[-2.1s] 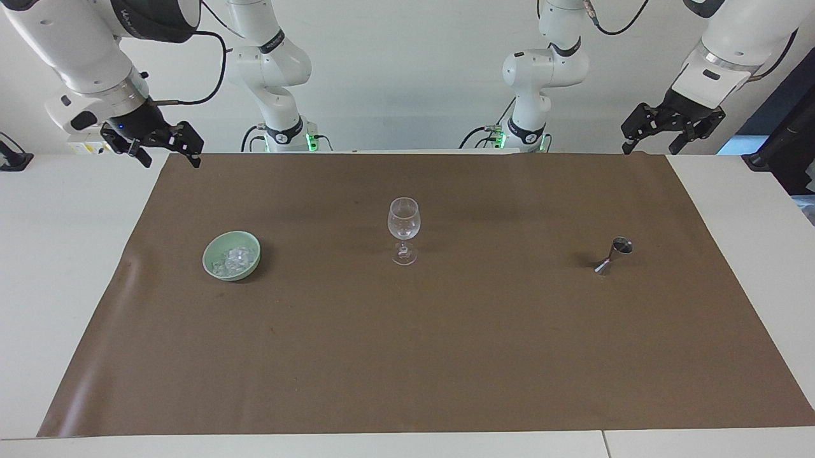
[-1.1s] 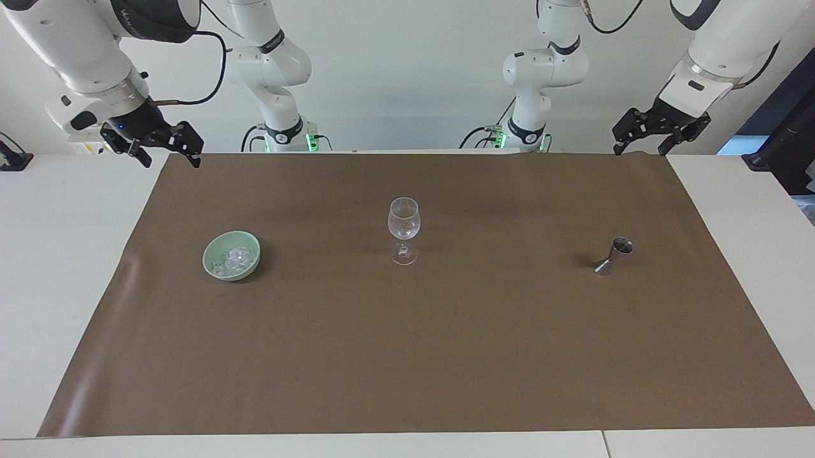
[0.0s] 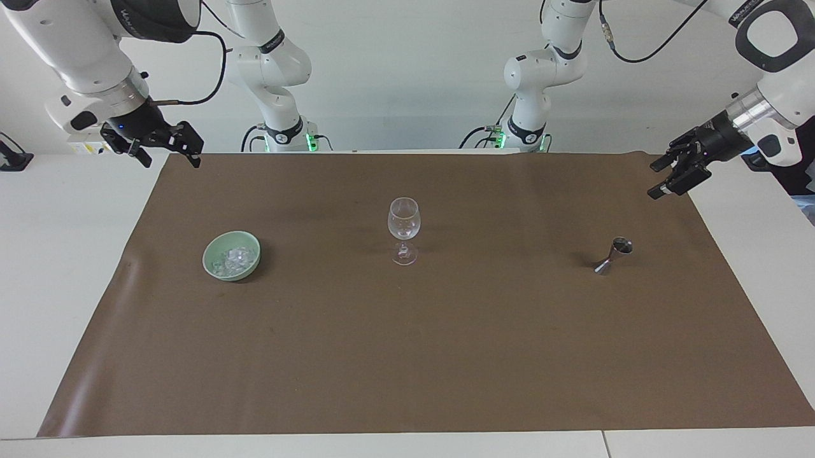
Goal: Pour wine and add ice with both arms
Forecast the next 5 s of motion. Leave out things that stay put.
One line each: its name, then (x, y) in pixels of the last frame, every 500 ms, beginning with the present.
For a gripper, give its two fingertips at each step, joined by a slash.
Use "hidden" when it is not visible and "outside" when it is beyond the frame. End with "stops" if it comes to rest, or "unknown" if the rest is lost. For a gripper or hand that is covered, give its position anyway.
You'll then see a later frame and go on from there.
robot's left gripper: (653, 194)/(654, 169) (669, 233)/(658, 201) (667, 254)/(651, 222) (645, 267)/(626, 238) (638, 262)/(616, 237) (631, 270)/(609, 244) (621, 272)/(601, 245) (620, 272)/(599, 245) (614, 269)/(599, 250) (611, 263)/(606, 257) (618, 255)/(612, 248)

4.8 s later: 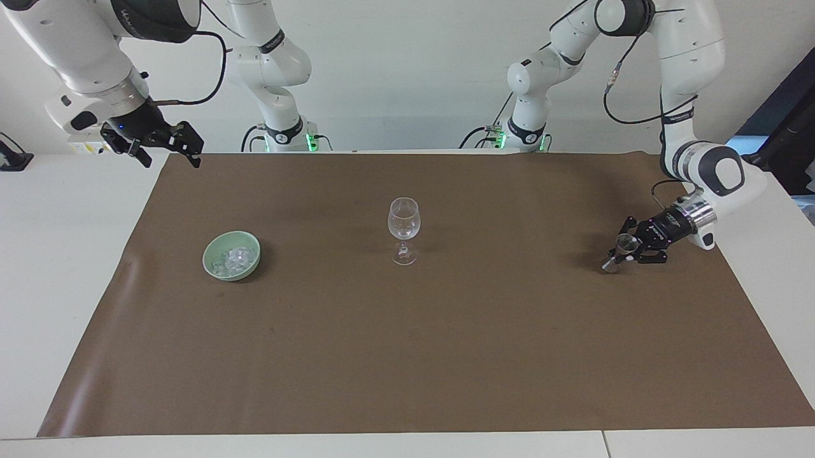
metal jigger: (619, 253) (586, 230) (522, 210) (467, 208) (443, 206) (436, 207) (434, 207) (436, 206) (438, 205) (435, 202) (432, 200)
robot's left gripper: (616, 262)/(611, 255) (585, 242)/(581, 235) (519, 218)/(516, 211) (465, 219)/(463, 212) (441, 218)/(439, 211) (438, 218)/(438, 212) (431, 215)/(432, 209) (438, 216)/(438, 210) (439, 213)/(440, 208) (438, 211)/(440, 206) (432, 210)/(434, 206)

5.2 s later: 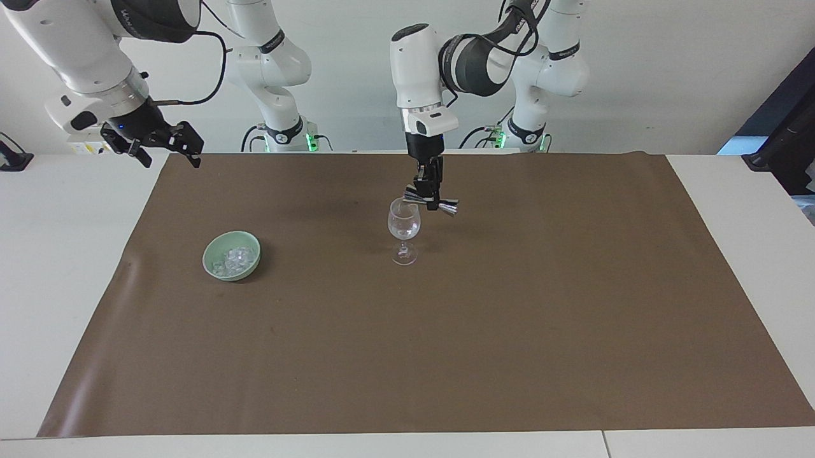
metal jigger: (430, 200) (429, 199) (451, 193) (493, 213) (567, 228) (605, 242) (629, 258) (637, 270) stops
robot's left gripper: (433, 209)/(435, 205) (431, 208)/(433, 204) (453, 202)/(452, 196) (496, 224)/(495, 218) (569, 238)/(565, 232) (606, 254)/(601, 248) (634, 269)/(627, 264) (638, 281)/(630, 276) (632, 276)/(624, 272) (644, 276)/(621, 263) (653, 257)/(623, 237)
robot's right gripper: (150, 163)/(196, 164) (150, 163)/(196, 164) (154, 164)/(200, 164) (173, 183)/(216, 181) (205, 218)/(246, 212) (214, 244)/(252, 236) (216, 255)/(251, 248) (220, 257)/(250, 251) stops

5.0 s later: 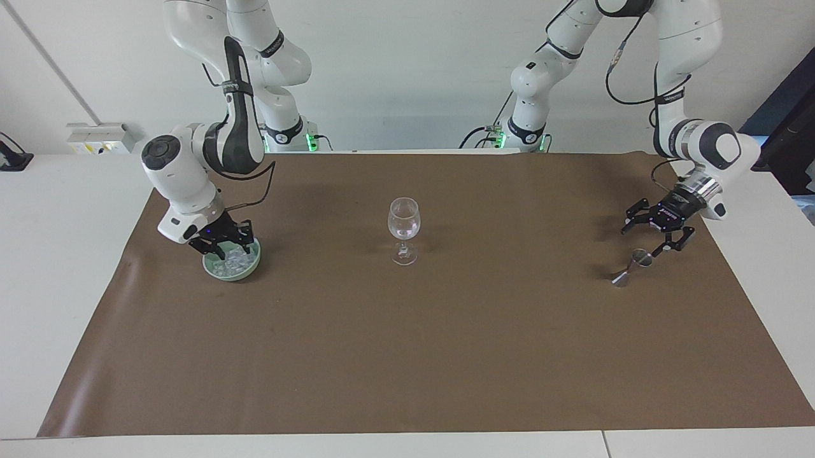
clear ice cube: (234, 254) (234, 254) (233, 254) (232, 253) (229, 250) (243, 238) (295, 214) (363, 190) (400, 195) stops
robot's left gripper: (653, 257)/(623, 236) (681, 231)/(666, 210) (663, 229)/(672, 208) (646, 210)/(675, 195) (639, 180)/(678, 171) (628, 145)/(670, 141) (630, 141)/(673, 137) (632, 152)/(674, 148) (633, 135)/(677, 132) (631, 139)/(674, 135) (631, 152)/(674, 148)
robot's right gripper: (222, 259)/(247, 253) (229, 258)/(240, 256) (230, 258)/(239, 256) (228, 256)/(238, 254) (226, 256)/(235, 254) (233, 244)/(244, 241) (299, 209)/(310, 207) (363, 189)/(375, 187) (398, 199)/(409, 197) (398, 202)/(409, 200) (392, 200)/(402, 198)

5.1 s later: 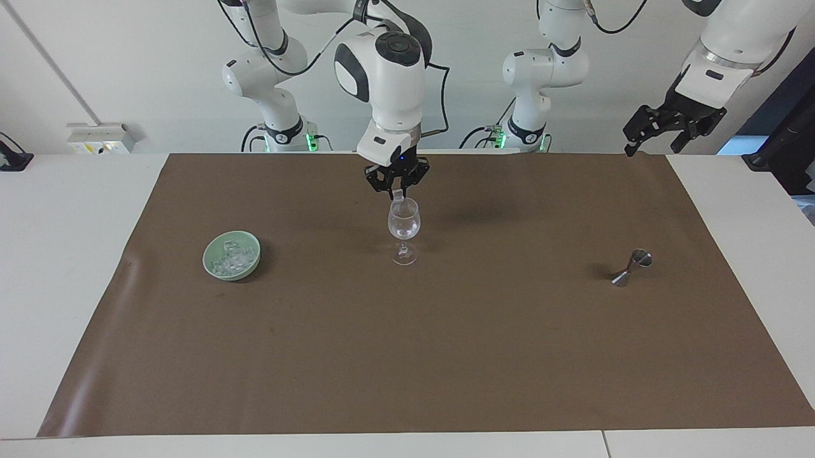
clear ice cube: (397, 195) (400, 196) (401, 209) (404, 230) stops
robot's right gripper: (392, 199)/(402, 198) (393, 201)/(403, 199) (393, 202)/(403, 200) (389, 200)/(410, 196) (384, 193)/(407, 189) (316, 192)/(359, 188) (229, 176)/(276, 173) (170, 177)/(217, 176) (162, 174)/(209, 173) (169, 170)/(217, 169) (169, 170)/(217, 169)

